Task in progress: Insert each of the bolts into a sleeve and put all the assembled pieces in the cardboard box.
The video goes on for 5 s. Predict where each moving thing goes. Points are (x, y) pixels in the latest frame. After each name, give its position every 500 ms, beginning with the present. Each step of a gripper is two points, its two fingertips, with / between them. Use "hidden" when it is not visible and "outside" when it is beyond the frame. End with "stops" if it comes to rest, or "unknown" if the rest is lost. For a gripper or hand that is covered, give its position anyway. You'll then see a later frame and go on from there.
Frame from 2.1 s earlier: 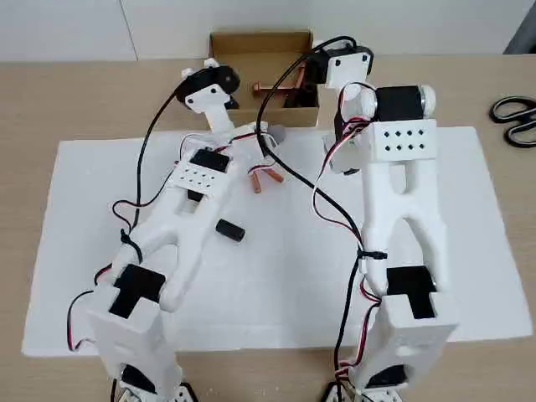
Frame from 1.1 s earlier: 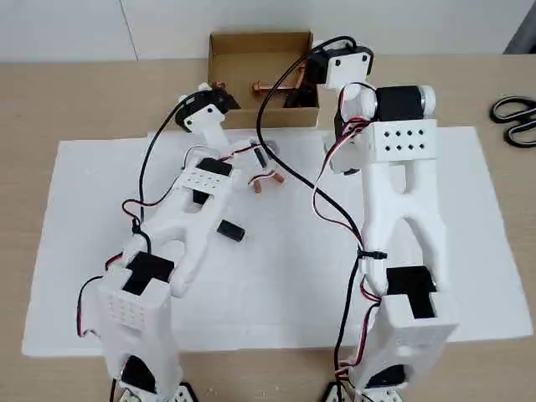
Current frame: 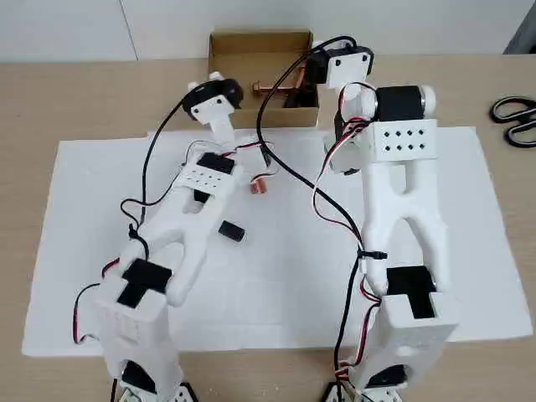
copper bolt: (255, 168) (244, 162) (227, 167) (206, 171) (191, 160) (192, 154) (208, 156) (226, 155) (244, 153) (259, 153) (263, 159)
black sleeve: (348, 162) (339, 163) (341, 163) (346, 162) (338, 149) (332, 137) hidden hidden hidden (269, 222) (270, 223)
left gripper: (250, 162)/(260, 160) (238, 155)/(250, 154) (222, 157)/(234, 157) (200, 160)/(212, 160) (185, 147)/(198, 148) (186, 141)/(200, 142) (204, 143)/(219, 143) (221, 144)/(237, 145) (238, 145)/(254, 146) (252, 148)/(268, 150) (256, 156)/(271, 158)
right gripper: (339, 162)/(357, 159) (330, 163)/(347, 160) (332, 163)/(349, 160) (337, 162)/(355, 159) (328, 151)/(347, 148) (316, 152)/(335, 146) (304, 172)/(322, 164) (288, 192)/(306, 183) (270, 212)/(289, 202) (257, 226)/(277, 216) (258, 227)/(277, 217)

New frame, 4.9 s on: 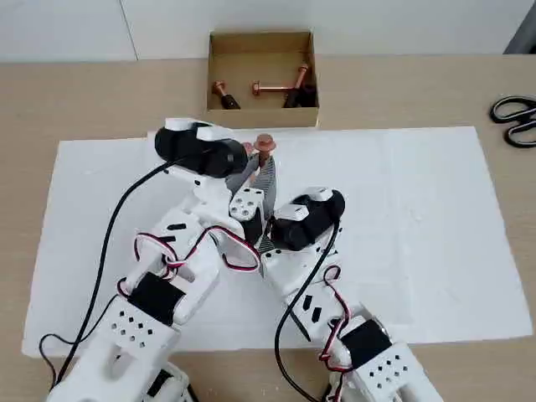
copper bolt: (263, 158) (263, 162) (263, 172) (257, 185) (255, 190) (255, 195) (256, 201) (260, 203) (265, 210) (265, 213) hidden
black sleeve: (270, 223) (270, 223) (268, 223) (267, 223) (266, 223) (262, 223) (261, 223) (264, 222) (267, 222) (267, 222) (278, 177)
left gripper: (256, 155)/(271, 157) (256, 159)/(271, 162) (255, 170)/(271, 172) (251, 183)/(266, 184) (249, 188)/(264, 188) (249, 192)/(264, 194) (251, 198)/(265, 200) (253, 200)/(269, 202) (254, 201)/(280, 208) (203, 178)/(244, 182) (162, 192)/(202, 193)
right gripper: (258, 227)/(277, 217) (258, 227)/(277, 217) (257, 227)/(276, 217) (256, 227)/(275, 217) (255, 227)/(275, 217) (254, 226)/(272, 216) (253, 225)/(271, 215) (254, 222)/(273, 213) (255, 220)/(276, 211) (255, 220)/(276, 210) (266, 173)/(288, 165)

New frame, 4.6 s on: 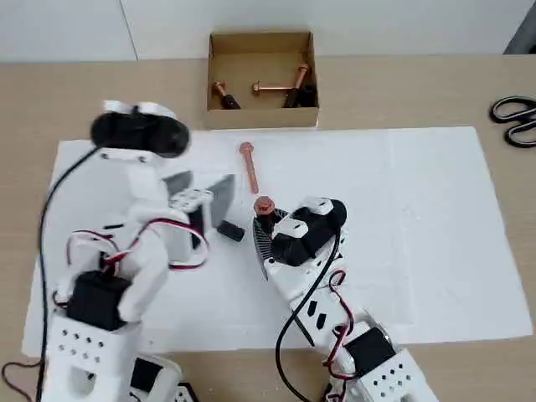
copper bolt: (265, 214) hidden hidden hidden hidden hidden hidden hidden hidden (289, 79) (289, 79)
black sleeve: (267, 222) (281, 166) (295, 109) (307, 64) hidden hidden hidden hidden hidden (283, 94) (283, 94)
left gripper: (190, 172)/(234, 175) (155, 197)/(194, 198) (119, 221)/(154, 221) (90, 241)/(122, 240) (90, 241)/(122, 240) (90, 241)/(122, 240) (90, 241)/(122, 240) (90, 241)/(122, 240) (90, 241)/(122, 240) (91, 242)/(123, 241) (92, 244)/(124, 243)
right gripper: (255, 219)/(276, 210) (269, 161)/(290, 154) (284, 102)/(305, 97) (291, 56)/(311, 52) (274, 60)/(292, 55) (269, 66)/(295, 59) (271, 78)/(301, 70) (277, 94)/(310, 84) (263, 123)/(296, 110) (245, 167)/(274, 150) (236, 202)/(260, 184)

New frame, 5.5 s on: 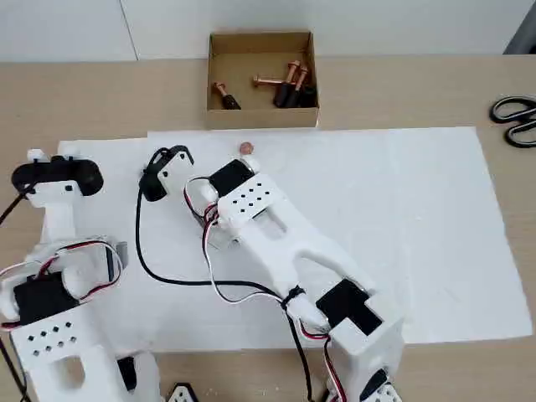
copper bolt: (250, 167) (250, 167) (250, 167) hidden (250, 167) (250, 167) (246, 168) (242, 171) (239, 163) (237, 149) (222, 66)
black sleeve: hidden hidden (230, 230) hidden hidden (370, 173) (370, 174) (371, 175) hidden hidden hidden
left gripper: (92, 244)/(125, 244) (92, 244)/(125, 244) (92, 244)/(125, 244) (97, 209)/(135, 207) (194, 145)/(227, 147) (229, 146)/(259, 149) (232, 155)/(256, 156) (233, 162)/(249, 161) (233, 155)/(246, 155) (232, 140)/(245, 141) (216, 63)/(233, 65)
right gripper: (213, 232)/(232, 211) (216, 236)/(234, 215) (220, 236)/(232, 219) (250, 203)/(264, 192) (325, 170)/(342, 166) (357, 170)/(375, 169) (361, 173)/(380, 172) (362, 174)/(380, 173) (364, 169)/(383, 168) (367, 161)/(388, 158) (363, 169)/(391, 160)

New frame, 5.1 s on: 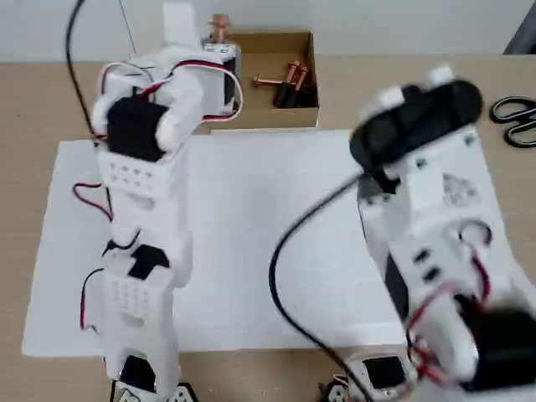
copper bolt: (219, 46) (175, 85) (209, 86) (276, 109) (288, 129) (287, 140) (301, 151) (304, 157) (303, 164) (302, 170) (299, 181)
black sleeve: hidden (380, 209) (359, 207) (314, 215) (306, 217) (306, 217) (305, 219) (304, 220) stops
left gripper: (212, 45)/(229, 47) (166, 83)/(187, 85) (201, 87)/(221, 87) (268, 109)/(287, 111) (281, 128)/(298, 129) (281, 136)/(299, 137) (295, 147)/(314, 149) (298, 154)/(316, 156) (297, 162)/(315, 165) (296, 168)/(313, 172) (293, 179)/(310, 181)
right gripper: (362, 172)/(391, 162) (364, 216)/(393, 208) (345, 204)/(370, 202) (301, 215)/(325, 210) (293, 217)/(317, 211) (292, 217)/(317, 211) (292, 219)/(316, 212) (291, 220)/(315, 213) stops

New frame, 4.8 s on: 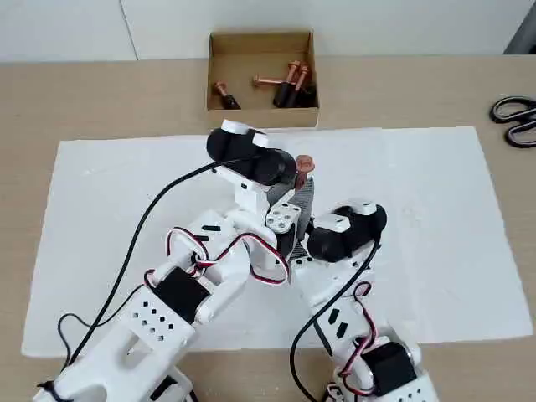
copper bolt: (301, 177) (297, 187) (296, 194) (295, 196) (294, 197) (294, 199) (299, 207) (305, 205) (318, 157) (331, 110) hidden
black sleeve: (301, 221) (300, 221) (298, 221) (297, 221) (296, 222) (296, 222) (300, 223) (307, 214) (319, 168) (332, 122) hidden
left gripper: (295, 174)/(312, 177) (291, 185)/(308, 188) (289, 193)/(307, 195) (288, 194)/(306, 197) (288, 194)/(305, 198) (287, 195)/(305, 199) (281, 190)/(303, 198) (262, 189)/(287, 198) (193, 202)/(219, 204) (124, 214)/(152, 210) (99, 222)/(126, 216)
right gripper: (288, 222)/(312, 214) (288, 222)/(311, 214) (286, 222)/(309, 214) (286, 222)/(308, 215) (285, 223)/(308, 215) (285, 223)/(307, 215) (288, 222)/(311, 215) (292, 212)/(317, 206) (303, 163)/(333, 157) (313, 114)/(349, 108) (307, 75)/(338, 69)

